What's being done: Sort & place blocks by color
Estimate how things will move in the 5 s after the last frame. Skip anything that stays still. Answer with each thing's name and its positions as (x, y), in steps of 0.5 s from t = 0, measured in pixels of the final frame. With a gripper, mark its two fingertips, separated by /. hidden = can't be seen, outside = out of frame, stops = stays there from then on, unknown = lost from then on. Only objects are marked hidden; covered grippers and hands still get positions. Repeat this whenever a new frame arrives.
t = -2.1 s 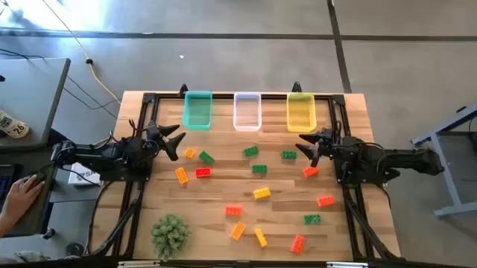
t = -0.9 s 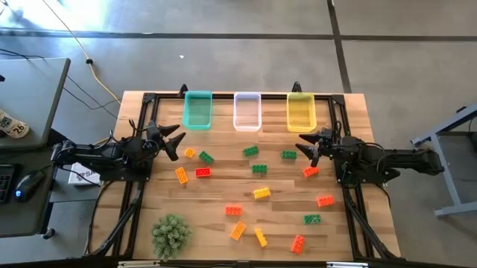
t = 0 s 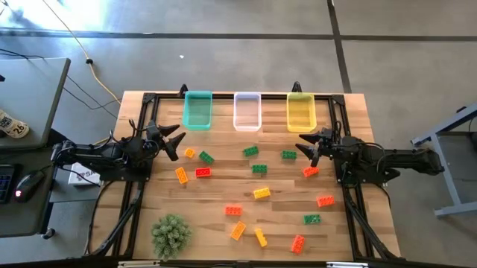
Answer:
robot's right gripper: (295, 144)/(299, 136) (295, 144)/(299, 136) (295, 144)/(299, 136) (295, 144)/(299, 136) (296, 140)/(300, 134) (305, 128)/(305, 124) (315, 119)/(315, 112) (301, 126)/(306, 118) (288, 139)/(294, 130) (283, 153)/(287, 143) (284, 155)/(288, 145)

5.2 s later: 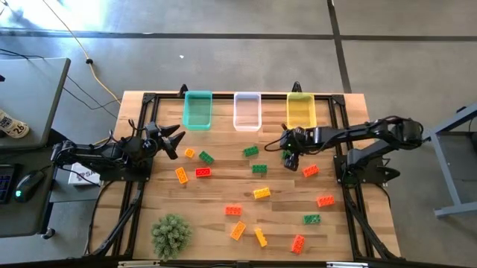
green toy brick: (289, 155) (289, 155) (286, 152) (283, 147) hidden hidden hidden hidden (299, 115) stops
robot's left gripper: (181, 126)/(186, 132) (181, 126)/(186, 132) (181, 125)/(185, 131) (177, 118)/(182, 127) (185, 123)/(189, 133) (198, 146)/(200, 156) (198, 158)/(200, 167) (199, 166)/(200, 176) (197, 172)/(198, 182) stops
robot's right gripper: (285, 157)/(288, 146) (287, 161)/(290, 151) (286, 159)/(288, 155) (279, 138)/(282, 134) (289, 108)/(294, 106) (298, 105)/(302, 104) (300, 104)/(306, 102) (301, 113)/(307, 112) (297, 114)/(304, 112) (291, 109)/(299, 107) (289, 103)/(297, 101)

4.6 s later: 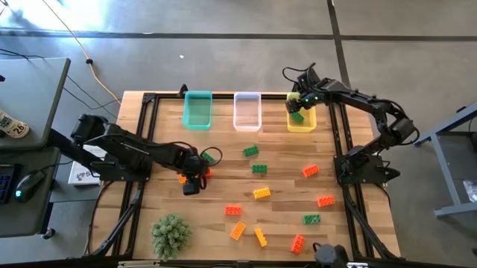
red toy brick: (203, 173) (203, 172) (203, 172) (204, 146) (199, 118) (197, 102) (206, 102) (223, 103) (230, 103) (230, 103) hidden
robot's left gripper: (199, 171)/(199, 181) (199, 171)/(200, 181) (201, 166)/(201, 176) (201, 144)/(204, 151) (196, 107)/(200, 113) (193, 102)/(198, 111) (204, 101)/(209, 112) (213, 91)/(218, 102) (219, 91)/(223, 102) (222, 90)/(228, 99) (225, 91)/(229, 100)
robot's right gripper: (290, 107)/(298, 105) (289, 104)/(297, 101) (289, 104)/(297, 101) (289, 104)/(297, 101) (289, 104)/(297, 101) (278, 101)/(285, 100) (255, 94)/(262, 92) (251, 90)/(257, 88) (255, 87)/(261, 84) (257, 90)/(262, 86) (257, 91)/(263, 87)

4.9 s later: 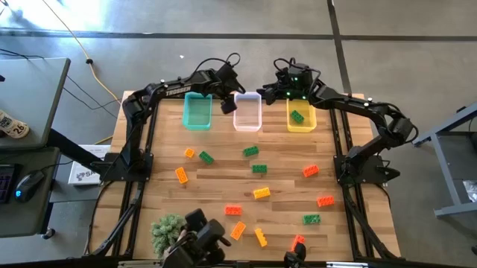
red toy brick: hidden hidden hidden hidden hidden (224, 124) (225, 132) (225, 147) (226, 161) stops
robot's left gripper: (226, 91)/(230, 101) (227, 95)/(228, 98) (229, 102)/(229, 102) (230, 105)/(230, 105) (230, 105)/(230, 105) (224, 120)/(224, 120) (223, 136)/(223, 136) (226, 156)/(226, 156) (226, 164)/(226, 164) (230, 158)/(232, 161) (228, 158)/(231, 161)
robot's right gripper: (257, 90)/(263, 87) (257, 91)/(263, 88) (258, 91)/(263, 88) (258, 91)/(263, 88) (258, 91)/(263, 88) (258, 91)/(263, 88) (257, 91)/(263, 88) (257, 94)/(263, 91) (259, 96)/(264, 94) (261, 102)/(266, 98) (266, 98)/(271, 93)

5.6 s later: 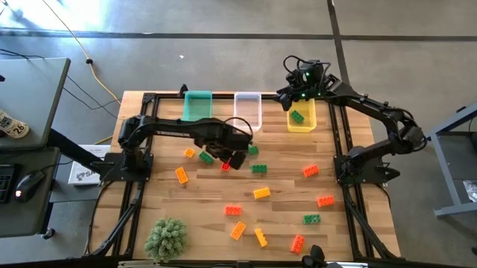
red toy brick: (227, 164) (227, 164) (227, 164) (227, 164) (227, 164) (227, 164) (227, 165) (220, 138) (208, 114) (193, 99) (192, 102)
robot's left gripper: (219, 153)/(223, 155) (217, 149)/(227, 153) (225, 153)/(235, 157) (224, 157)/(233, 161) (223, 157)/(232, 161) (221, 161)/(230, 165) (224, 162)/(228, 166) (228, 147)/(231, 151) (205, 105)/(209, 108) (193, 96)/(196, 99) (189, 105)/(192, 108)
robot's right gripper: (272, 98)/(276, 93) (272, 99)/(277, 94) (273, 101)/(278, 96) (273, 102)/(278, 97) (274, 102)/(278, 97) (274, 103)/(279, 98) (274, 103)/(279, 98) (278, 113)/(282, 107) (273, 131)/(277, 125) (269, 153)/(273, 146) (268, 160)/(273, 153)

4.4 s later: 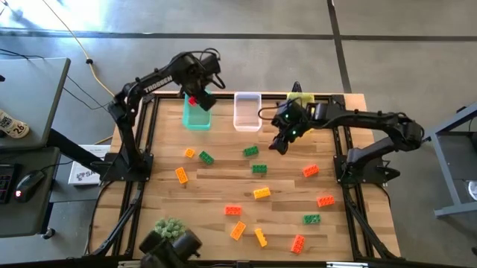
red toy brick: (194, 99) (192, 99) (194, 112) (195, 114) (196, 116) stops
robot's left gripper: (194, 97)/(198, 101) (190, 99)/(194, 102) (192, 111)/(196, 114) (191, 109)/(197, 115) (195, 112)/(202, 119) (197, 112)/(204, 119) (195, 132)/(202, 141) (198, 145)/(204, 154) (198, 143)/(205, 152) (198, 143)/(205, 152) (199, 138)/(206, 146)
robot's right gripper: (269, 149)/(273, 142) (268, 160)/(273, 153) (268, 160)/(273, 153) (268, 163)/(273, 155) (268, 165)/(273, 157) (269, 168)/(272, 160) (273, 179)/(273, 169) (273, 190)/(270, 179) (266, 198)/(261, 188) (265, 199)/(262, 190) (264, 195)/(263, 190)

